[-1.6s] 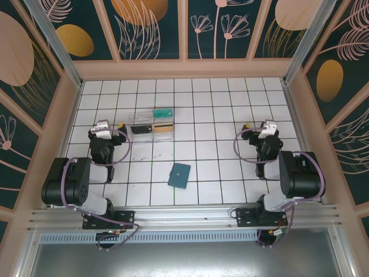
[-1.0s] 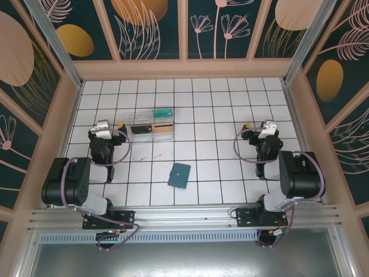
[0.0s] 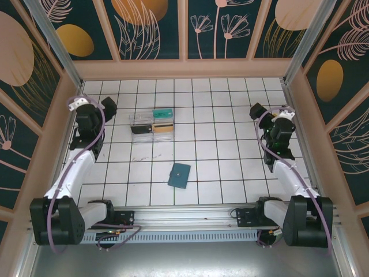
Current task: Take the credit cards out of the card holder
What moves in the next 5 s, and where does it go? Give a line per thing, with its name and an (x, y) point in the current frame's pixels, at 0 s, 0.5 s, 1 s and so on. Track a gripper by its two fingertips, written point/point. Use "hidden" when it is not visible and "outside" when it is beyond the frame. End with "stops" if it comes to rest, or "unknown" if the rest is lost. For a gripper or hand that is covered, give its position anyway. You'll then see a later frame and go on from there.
blue card holder: (179, 175) (179, 175) (179, 175) (179, 175) hidden hidden hidden hidden (191, 166) (192, 166) (195, 165)
robot's left gripper: (90, 113)/(106, 100) (129, 130)/(144, 125) (169, 158)/(180, 159) (177, 174)/(184, 175) (177, 173)/(184, 174) (175, 170)/(182, 172) (177, 172)/(181, 173) (182, 170)/(182, 170) (187, 165)/(187, 165) (189, 165)/(189, 165) (178, 165)/(180, 165)
robot's right gripper: (260, 103)/(276, 113) (217, 117)/(232, 121) (212, 134)/(228, 136) (212, 137)/(227, 138) (211, 139)/(227, 140) (210, 140)/(226, 141) (209, 140)/(225, 141) (206, 143)/(222, 143) (195, 155)/(208, 153) (194, 159)/(195, 159) (199, 158)/(199, 158)

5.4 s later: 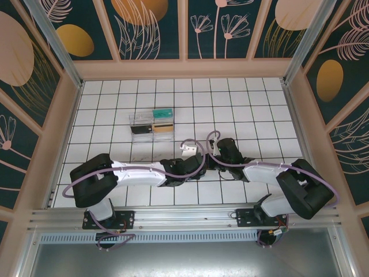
blue card holder: (197, 165) (197, 165) (197, 165) (194, 163) (187, 164) stops
robot's left gripper: (192, 164)/(199, 165) (189, 166)/(196, 167) (193, 165)/(193, 165) (175, 163)/(176, 163) (181, 156)/(182, 156) (183, 155)/(184, 155) (182, 156)/(182, 156) stops
robot's right gripper: (199, 158)/(200, 158) (199, 158)/(200, 158) (199, 158)/(199, 158) (200, 156)/(200, 156) (198, 154)/(206, 154) (197, 154)/(201, 154) (198, 154)/(200, 154) (195, 155)/(200, 156) stops

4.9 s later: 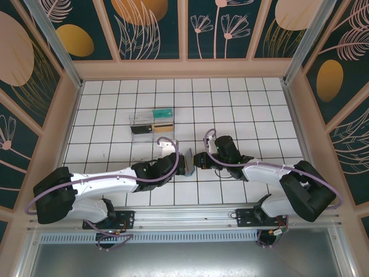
robot's left gripper: (182, 157)/(182, 157) (174, 163)/(175, 163) (173, 164)/(174, 164) (177, 159)/(177, 159) (177, 159)/(177, 159) (173, 159)/(173, 159) (169, 160)/(170, 160) (163, 163)/(175, 161) (179, 163)/(188, 162) (178, 168)/(186, 167) (181, 169)/(188, 168)
robot's right gripper: (192, 157)/(194, 157) (194, 153)/(194, 153) (192, 154)/(195, 154) (182, 156)/(191, 154) (180, 156)/(192, 155) (185, 154)/(197, 153) (196, 154)/(203, 154) (201, 154)/(201, 154) stops

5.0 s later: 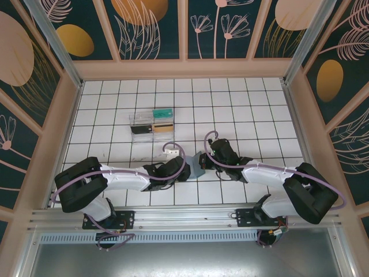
robot's left gripper: (181, 169)/(188, 168) (182, 168)/(199, 167) (180, 165)/(198, 166) (176, 164)/(193, 164) (181, 166)/(196, 167) (182, 168)/(196, 168) (186, 167)/(203, 168) (186, 167)/(203, 168) (192, 166)/(208, 168) (181, 164)/(198, 164) (181, 166)/(199, 166)
robot's right gripper: (200, 156)/(200, 156) (200, 156)/(200, 156) (201, 156)/(201, 156) (203, 152)/(205, 152) (204, 153)/(204, 153) (204, 153)/(204, 153) (203, 153)/(203, 153) (207, 150)/(207, 150) (208, 152)/(208, 152) (206, 154)/(206, 154) (206, 155)/(206, 155)

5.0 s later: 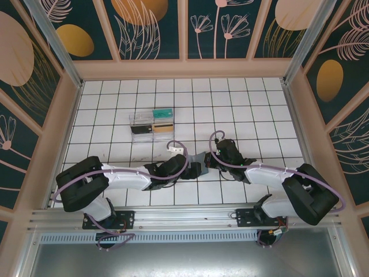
robot's left gripper: (181, 166)/(199, 166) (181, 166)/(199, 165) (180, 166)/(197, 165) (180, 167)/(198, 166) (185, 166)/(203, 166) (185, 166)/(203, 166) (179, 163)/(195, 162) (177, 164)/(180, 163) (177, 167)/(179, 167) stops
robot's right gripper: (206, 155)/(206, 155) (206, 155)/(206, 155) (205, 155)/(206, 155) (205, 155)/(205, 155) (205, 155)/(205, 155) (206, 150)/(214, 152) (205, 150)/(208, 150) (193, 154)/(194, 154) (191, 161)/(194, 162) (190, 162)/(192, 162) (193, 160)/(193, 160)

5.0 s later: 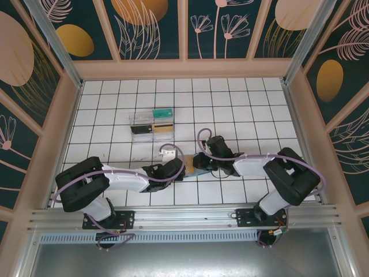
orange credit card: (190, 164) (192, 163) (194, 163) (195, 163) (195, 162) (199, 160) (203, 149) (199, 140) (192, 138) (189, 138) (179, 134)
robot's left gripper: (179, 167)/(179, 167) (179, 167)/(179, 167) (179, 166)/(180, 166) (180, 166)/(180, 166) (180, 166)/(180, 166) (180, 166)/(180, 166) (174, 165)/(188, 164) (170, 139)/(176, 136) (183, 142)/(186, 141) (185, 141)/(186, 141) (180, 137)/(180, 137)
robot's right gripper: (193, 160)/(193, 160) (198, 157)/(200, 157) (195, 159)/(199, 159) (199, 157)/(202, 158) (195, 158)/(198, 158) (202, 156)/(202, 156) (209, 146)/(209, 146) (205, 136)/(206, 136) (197, 132)/(197, 132) (195, 134)/(195, 134) (197, 133)/(205, 130)

